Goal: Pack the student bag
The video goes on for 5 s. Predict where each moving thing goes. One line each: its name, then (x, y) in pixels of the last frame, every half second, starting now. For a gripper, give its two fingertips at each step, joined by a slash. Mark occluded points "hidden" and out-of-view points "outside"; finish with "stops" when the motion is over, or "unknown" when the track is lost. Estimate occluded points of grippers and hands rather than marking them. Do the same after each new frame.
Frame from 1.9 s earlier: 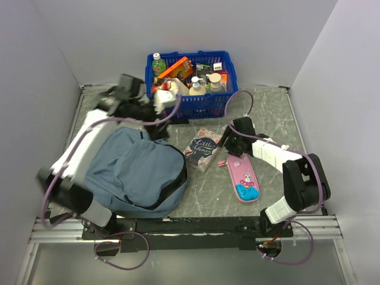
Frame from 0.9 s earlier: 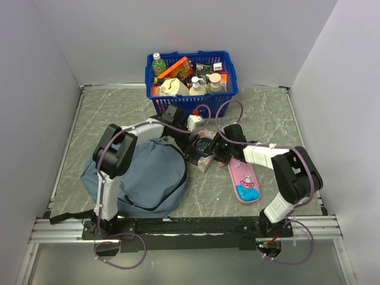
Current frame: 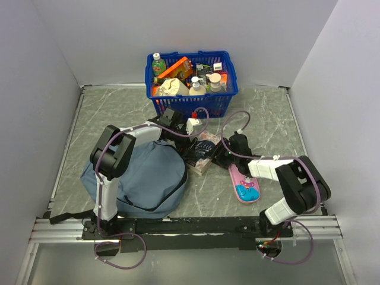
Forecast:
blue-grey backpack: (136, 173) (136, 173) (136, 173) (136, 173) (136, 173) (137, 172) (144, 167) (142, 168) (142, 169) (137, 174) (140, 175)
Little Women book: (202, 152) (202, 152) (203, 150) (204, 148) (204, 147) (205, 145) (204, 142) (188, 163) (175, 162) (158, 164) (169, 160)
robot's left gripper: (192, 147)/(197, 158) (192, 147)/(197, 159) (193, 133)/(197, 149) (165, 166)/(169, 187) (164, 175)/(167, 195) (164, 182)/(164, 182) (157, 150)/(157, 150) (159, 155)/(159, 155) (162, 158)/(162, 158) (161, 159)/(161, 159) (165, 161)/(165, 161)
robot's right gripper: (205, 154)/(210, 159) (204, 151)/(209, 155) (205, 150)/(207, 152) (206, 148)/(209, 150) (207, 148)/(209, 149) (208, 146)/(211, 147) (210, 145)/(212, 147) (194, 165)/(196, 166) (179, 155)/(181, 156) (157, 165)/(159, 166) (173, 161)/(177, 161)

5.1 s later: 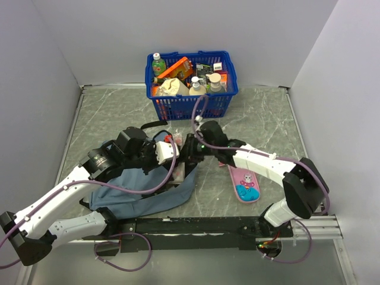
Little Women book: (170, 159) (162, 164) hidden hidden hidden hidden hidden hidden hidden hidden hidden
robot's left gripper: (165, 161)/(165, 161) (165, 160)/(165, 160) (165, 160)/(165, 160) (168, 162)/(168, 162) (169, 165)/(169, 165) (169, 165)/(169, 165) (169, 169)/(169, 169) (169, 172)/(169, 172) stops
robot's right gripper: (176, 159)/(179, 160) (165, 165)/(168, 166) (158, 172)/(160, 172) (160, 177)/(169, 176) (179, 164)/(179, 164) (179, 166)/(179, 166) (154, 147)/(154, 147) (176, 158)/(176, 158) (169, 180)/(169, 180) (153, 181)/(153, 181) (188, 147)/(204, 149)

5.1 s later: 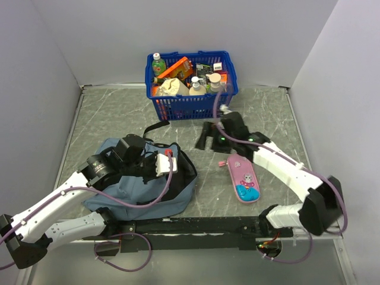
blue-grey backpack: (141, 179) (141, 179) (141, 179) (141, 179) (141, 179) (141, 179) (146, 179) (153, 179) stops
pink cartoon pencil case: (243, 178) (243, 178) (231, 177) (225, 180) (218, 179) (204, 174) (208, 165) (216, 156) (222, 155) (224, 156) (214, 162)
robot's right gripper: (196, 146)/(213, 149) (239, 166)/(256, 176) (227, 169)/(241, 179) (230, 168)/(244, 177) (218, 176)/(229, 185) (203, 174)/(211, 182) (195, 175)/(199, 178) (211, 163)/(217, 165) (215, 167)/(223, 170) (226, 152)/(234, 154) (212, 156)/(220, 157)

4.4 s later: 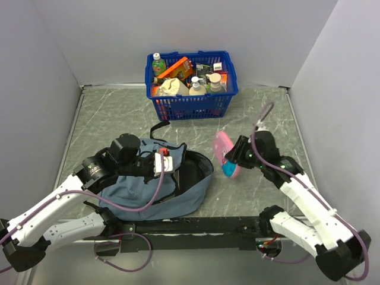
pink cartoon pencil case: (226, 154) (216, 161) (206, 168) (195, 174) (189, 173) (182, 173) (179, 172) (179, 172) (180, 174) stops
robot's left gripper: (173, 172)/(173, 172) (172, 171)/(172, 171) (172, 171)/(172, 171) (172, 171)/(172, 171) (172, 171)/(172, 171) (170, 170)/(170, 170) (171, 171)/(171, 171) (171, 171)/(171, 171) (173, 154)/(177, 173) (155, 165)/(159, 178) (146, 163)/(151, 174)
robot's right gripper: (226, 156)/(234, 159) (215, 153)/(223, 155) (203, 169)/(211, 169) (194, 173)/(202, 172) (185, 164)/(194, 165) (172, 174)/(186, 174) (186, 164)/(196, 163) (199, 173)/(202, 172) (201, 178)/(208, 175) (173, 207)/(183, 194) (154, 212)/(160, 197)

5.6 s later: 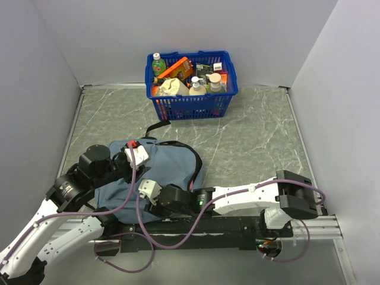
blue-grey backpack: (148, 180) (148, 180) (148, 180) (150, 180) (151, 179) (151, 178) (153, 178) (152, 176) (152, 175) (151, 174) (146, 173)
robot's left gripper: (144, 155)/(151, 167) (144, 154)/(151, 165) (149, 159)/(154, 171) (157, 189)/(155, 198) (165, 200)/(163, 207) (171, 199)/(171, 199) (171, 199)/(171, 199) (171, 200)/(171, 200) (167, 198)/(167, 198) (163, 193)/(163, 193) (147, 200)/(147, 200)
robot's right gripper: (151, 209)/(155, 197) (152, 200)/(152, 200) (163, 194)/(163, 194) (172, 190)/(172, 190) (178, 185)/(178, 185) (183, 182)/(183, 182) (204, 161)/(204, 161) (205, 142)/(205, 142) (220, 138)/(220, 138) (211, 160)/(220, 160) (191, 153)/(199, 156)

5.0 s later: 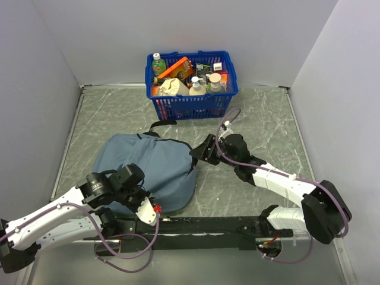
robot's left gripper: (147, 200)/(147, 200) (171, 182)/(170, 188) (190, 179)/(189, 185) (189, 181)/(189, 187) (188, 182)/(187, 188) (191, 180)/(191, 190) (189, 177)/(191, 188) (191, 184)/(191, 184) (192, 185)/(193, 190) (191, 189)/(192, 193) (189, 184)/(190, 193)
robot's right gripper: (190, 152)/(198, 155) (196, 155)/(201, 158) (196, 159)/(202, 162) (196, 158)/(198, 159) (197, 156)/(197, 156) (199, 155)/(199, 155) (199, 156)/(199, 156) stops

